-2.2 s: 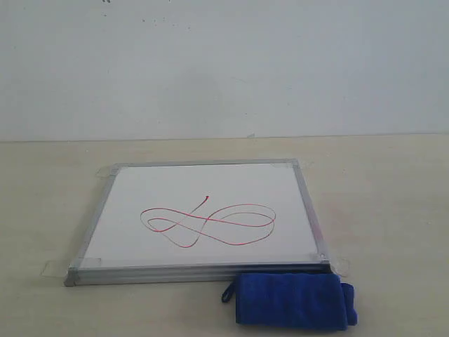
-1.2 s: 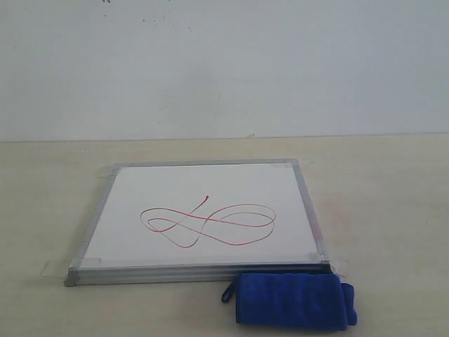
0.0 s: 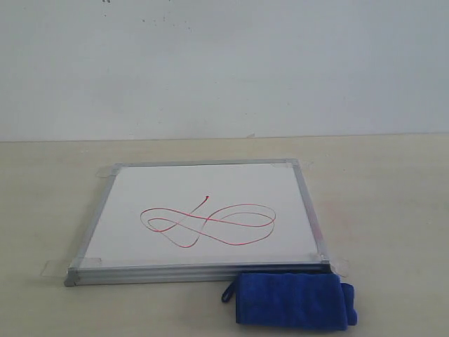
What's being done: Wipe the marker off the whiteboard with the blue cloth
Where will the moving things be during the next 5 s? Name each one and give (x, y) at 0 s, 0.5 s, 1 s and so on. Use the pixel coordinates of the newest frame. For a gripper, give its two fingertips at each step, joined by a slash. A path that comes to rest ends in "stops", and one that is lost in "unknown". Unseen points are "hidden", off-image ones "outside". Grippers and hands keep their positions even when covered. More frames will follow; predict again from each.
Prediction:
robot's right gripper: outside outside outside (350, 217)/(350, 217) (316, 201)/(316, 201) (323, 290)/(323, 290) (327, 316)/(327, 316) (293, 310)/(293, 310) (295, 331)/(292, 291) outside/(289, 302) (285, 329)/(286, 291)

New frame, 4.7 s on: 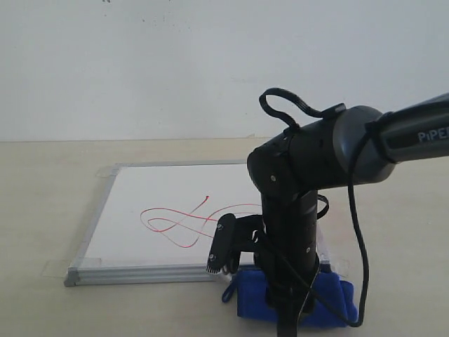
blue cloth: (295, 298) (296, 297) (297, 296) (288, 241) (214, 213) (150, 198) (133, 203) (146, 208) (154, 208) (142, 206) (141, 208)
robot's right gripper: (287, 333)/(288, 294) (284, 329)/(286, 291) (287, 313)/(287, 303) (281, 240)/(282, 230) (200, 210)/(206, 203) (133, 196)/(141, 193) (114, 192)/(122, 191) (121, 214)/(129, 213) (131, 218)/(138, 215) (133, 210)/(140, 207) (152, 202)/(159, 199)

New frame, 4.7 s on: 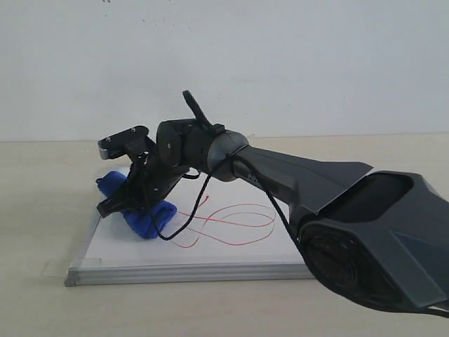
blue cloth: (138, 205) (144, 210) (150, 216) (164, 218) (200, 210) (203, 201) (192, 198) (208, 194) (213, 189) (201, 188) (218, 187)
robot's right gripper: (121, 210)/(128, 207) (147, 207)/(153, 203) (185, 210)/(190, 204) (144, 237)/(149, 231) (185, 219)/(190, 213) (196, 203)/(200, 197) (184, 201)/(189, 195) (162, 194)/(165, 187) (204, 190)/(207, 183) (194, 190)/(198, 184) (160, 199)/(164, 193)

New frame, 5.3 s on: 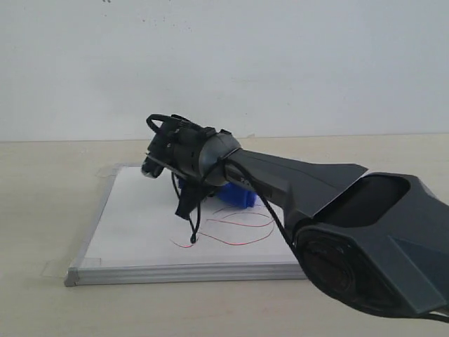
blue cloth: (218, 189) (179, 196) (169, 200) (179, 202) (175, 216) (173, 224) (188, 220) (175, 230) (227, 236) (271, 225) (288, 223)
robot's right gripper: (207, 190)/(211, 183) (173, 202)/(177, 197) (223, 190)/(227, 185) (156, 221)/(158, 215) (199, 216)/(203, 210) (142, 251)/(147, 245) (183, 227)/(187, 221) (163, 248)/(166, 241) (215, 246)/(219, 240) (273, 214)/(278, 209) (217, 248)/(222, 242)

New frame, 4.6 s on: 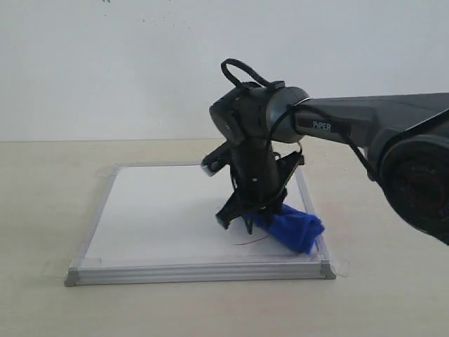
blue cloth: (280, 223) (290, 223) (300, 222) (310, 221) (284, 218) (258, 216) (246, 211) (255, 201) (243, 206) (177, 225) (201, 213)
robot's right gripper: (261, 227)/(266, 222) (246, 233)/(251, 227) (227, 247)/(232, 242) (298, 227)/(303, 223) (219, 254)/(223, 247) (283, 208)/(289, 205) (202, 237)/(204, 230) (241, 208)/(245, 203) (237, 213)/(240, 207) (171, 236)/(171, 228) (300, 208)/(305, 203)

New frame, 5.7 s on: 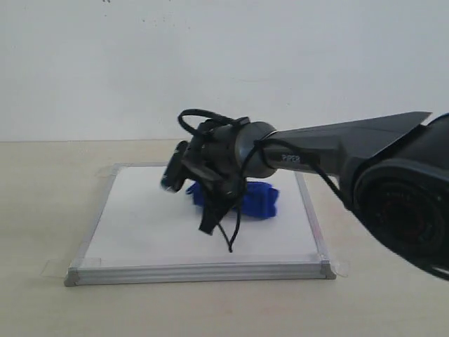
blue cloth: (235, 197) (246, 199) (257, 201) (238, 205) (266, 201) (268, 179) (284, 163) (308, 151) (377, 176) (369, 182) (352, 181)
robot's right gripper: (222, 204)/(225, 198) (205, 213)/(207, 206) (258, 203)/(261, 196) (227, 218)/(230, 211) (245, 206)/(249, 199) (253, 194)/(257, 188) (258, 148)/(263, 142) (287, 153)/(292, 147) (360, 166)/(367, 161) (344, 186)/(352, 187) (331, 152)/(339, 153)

